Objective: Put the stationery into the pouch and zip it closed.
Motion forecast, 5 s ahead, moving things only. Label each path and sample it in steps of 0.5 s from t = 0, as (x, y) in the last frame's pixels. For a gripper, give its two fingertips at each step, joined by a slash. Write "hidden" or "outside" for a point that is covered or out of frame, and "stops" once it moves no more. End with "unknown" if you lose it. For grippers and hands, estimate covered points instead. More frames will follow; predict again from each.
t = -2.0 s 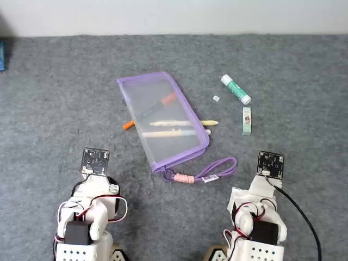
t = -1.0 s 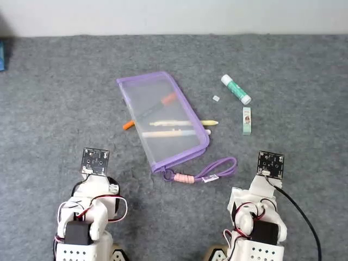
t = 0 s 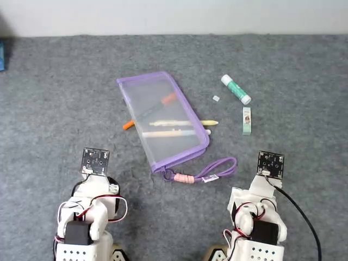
purple mesh zipper pouch: (162, 121) (162, 121) (162, 121) (162, 121) (162, 121) (162, 120) (161, 119) (161, 119) (160, 113) (159, 107) (159, 101)
left gripper: (100, 192)/(105, 193) (91, 185)/(103, 187) (81, 178)/(100, 181) (72, 175)/(93, 178) (70, 171)/(91, 174) (66, 170)/(88, 174) (61, 171)/(84, 174) (55, 172)/(80, 175) (72, 158)/(97, 162) (88, 144)/(113, 149) (104, 130)/(129, 136)
right gripper: (244, 197)/(249, 198) (242, 196)/(248, 197) (241, 195)/(247, 196) (230, 183)/(243, 182) (203, 180)/(219, 171) (191, 180)/(205, 171) (184, 179)/(194, 172) (177, 178)/(184, 173) (171, 163)/(177, 158) (164, 148)/(170, 144) (158, 134)/(163, 129)

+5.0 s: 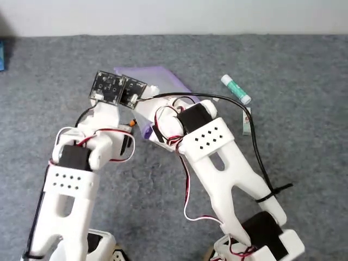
purple mesh zipper pouch: (159, 101) (158, 96) (158, 95) (158, 94) (158, 94) (158, 92) (156, 91) (154, 94) (143, 92) (132, 92) (121, 105)
left gripper: (104, 130)/(129, 136) (120, 122)/(145, 124) (115, 119)/(139, 118) (121, 119)/(144, 117) (125, 119)/(148, 117) (139, 116)/(147, 114) (141, 113)/(146, 112) (123, 107)/(127, 108) (103, 104)/(107, 105) (91, 93)/(95, 94) (83, 98)/(87, 100)
right gripper: (158, 134)/(163, 129) (154, 122)/(159, 118) (152, 118)/(157, 113) (152, 116)/(157, 111) (152, 115)/(157, 111) (152, 115)/(157, 111) (152, 115)/(157, 111) (154, 121)/(159, 116) (181, 105)/(186, 100) (177, 100)/(182, 95) (165, 101)/(169, 96)

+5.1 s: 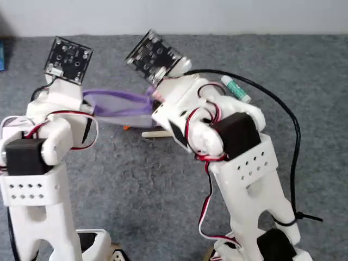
purple mesh zipper pouch: (119, 108) (109, 124) (109, 130) (110, 132) stops
cream and pale blue pen: (176, 133) (176, 133) (176, 133) (176, 133) (176, 133) (176, 133) (176, 132) (177, 130) (181, 126) (181, 126) (180, 130)
left gripper: (82, 100)/(85, 102) (68, 119)/(71, 121) (67, 126)/(71, 129) stops
right gripper: (162, 102)/(166, 97) (162, 116)/(166, 111) (175, 121)/(182, 113) (196, 125)/(207, 112) (190, 132)/(199, 115) (181, 139)/(186, 119) (177, 136)/(182, 120) (179, 134)/(183, 123) (186, 126)/(189, 119) (181, 132)/(187, 115) (182, 135)/(186, 125)

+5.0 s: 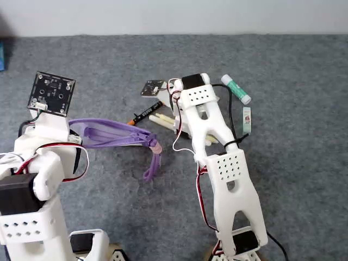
yellow and white pen: (187, 128) (179, 134) (173, 142) (173, 144) (182, 132) (200, 101) (187, 79) (148, 73) (139, 76) (132, 89) (110, 108)
cream and pale blue pen: (180, 130) (172, 140) (166, 149) (165, 151) (165, 151) (165, 151) (165, 151) (165, 151) hidden hidden hidden
right gripper: (182, 135)/(186, 125) (186, 125)/(189, 120) (182, 132)/(190, 119) (167, 148)/(176, 137) (180, 136)/(184, 131) (200, 112)/(206, 109) (184, 98)/(192, 94) (138, 89)/(149, 85) (130, 89)/(142, 86) (123, 99)/(136, 94) (102, 114)/(114, 107)

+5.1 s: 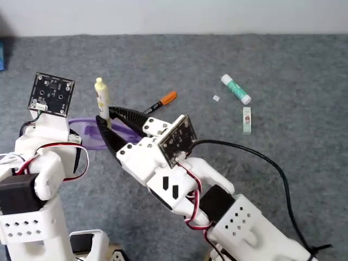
yellow and white pen: (106, 111) (113, 139) stops
cream and pale blue pen: hidden hidden hidden (165, 151) (165, 151) (169, 147) (179, 135) (191, 120) (175, 101) (140, 109) (113, 98)
right gripper: (98, 117)/(110, 109) (105, 129)/(127, 105) (143, 107)/(161, 95) (181, 136)/(199, 127) (166, 157)/(182, 147) (169, 154)/(178, 148) (179, 144)/(185, 140) (190, 129)/(197, 127) (173, 125)/(186, 121) (133, 126)/(147, 120) (106, 110)/(120, 104)

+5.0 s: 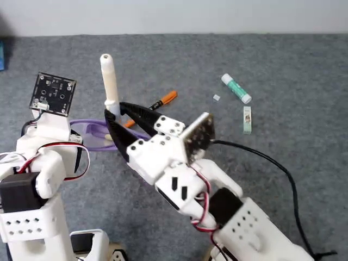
cream and pale blue pen: (113, 98) (107, 114) (108, 125) (111, 137) stops
mint green eraser: (247, 121) (247, 121) (247, 121) (247, 121) hidden hidden hidden hidden (241, 117) (245, 99) (255, 101)
right gripper: (106, 110)/(120, 104) (102, 126)/(113, 119) (105, 134)/(117, 123) (110, 142)/(124, 126) (156, 126)/(174, 115) (202, 116)/(222, 111) (229, 112)/(251, 111) (231, 112)/(252, 113) (237, 111)/(246, 112) (242, 92)/(251, 93) (250, 92)/(260, 94)

